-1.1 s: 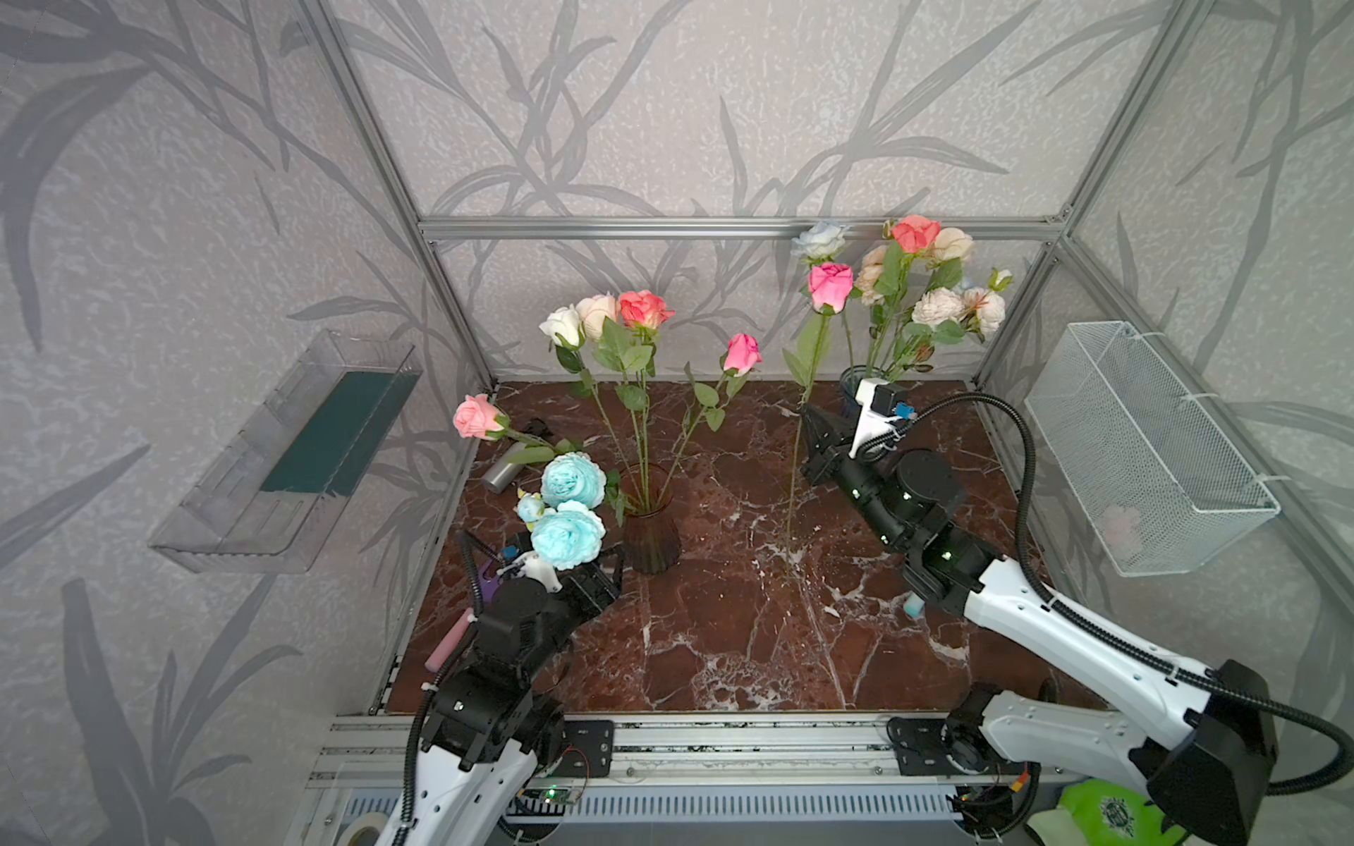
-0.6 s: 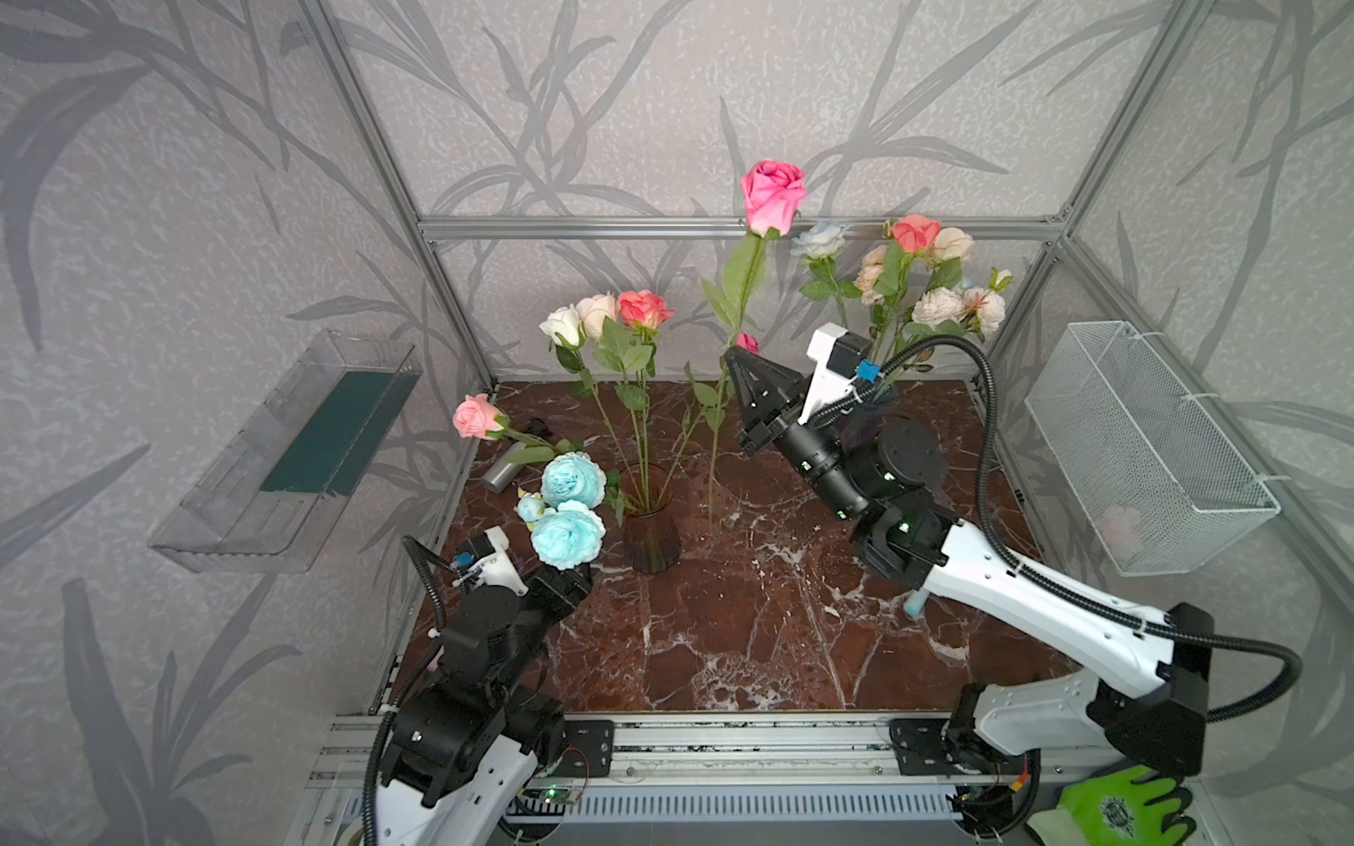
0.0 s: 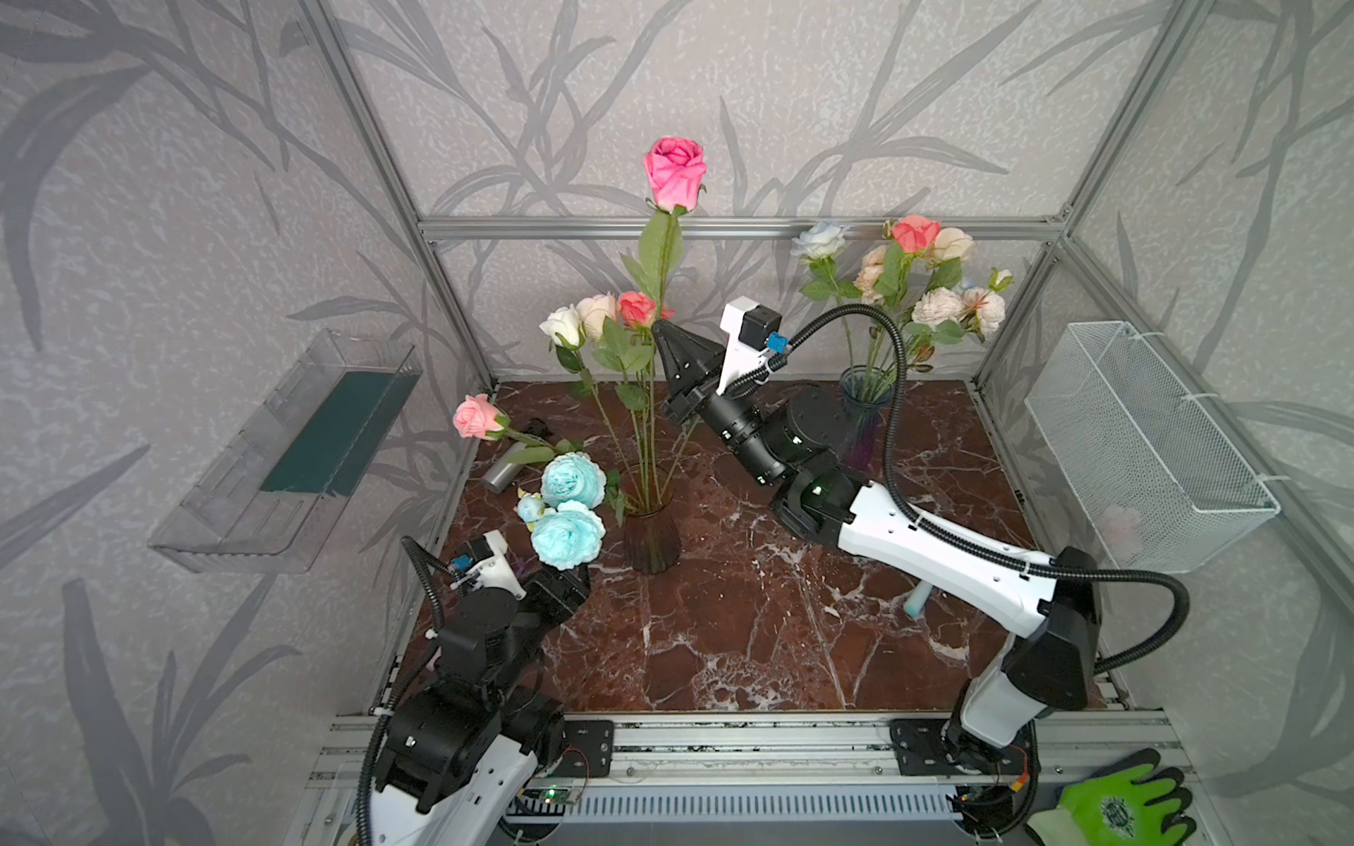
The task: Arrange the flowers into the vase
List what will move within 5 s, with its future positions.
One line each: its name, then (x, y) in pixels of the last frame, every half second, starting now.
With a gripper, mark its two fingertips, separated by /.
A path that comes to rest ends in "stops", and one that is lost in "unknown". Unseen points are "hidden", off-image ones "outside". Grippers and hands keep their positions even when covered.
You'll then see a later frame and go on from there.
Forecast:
long-stemmed bright pink rose: (660, 313) (645, 360) (677, 438) (648, 431) (643, 429) (652, 429) (692, 428) (723, 430) (743, 431) stops
brown glass vase with flowers: (652, 535) (652, 535) (652, 535) (652, 535) (652, 535) (659, 534) (688, 533) (710, 536) (724, 537) stops
robot's left gripper: (553, 570)/(585, 547) (557, 569)/(589, 547) (569, 571)/(600, 549) (593, 566)/(608, 554) (595, 555)/(595, 555) (622, 537)/(622, 537) (670, 513)/(670, 513) (702, 512)/(702, 512) (598, 503)/(633, 482) (527, 517)/(581, 494) (515, 515)/(569, 502)
robot's right gripper: (655, 327)/(655, 327) (645, 354)/(645, 354) (648, 435)/(667, 424) (706, 467)/(730, 452) (813, 527)/(838, 518) (858, 529)/(885, 526) (864, 531)/(890, 530) (880, 534)/(907, 534) (868, 508)/(923, 508) (842, 513)/(898, 499) (859, 489)/(913, 476)

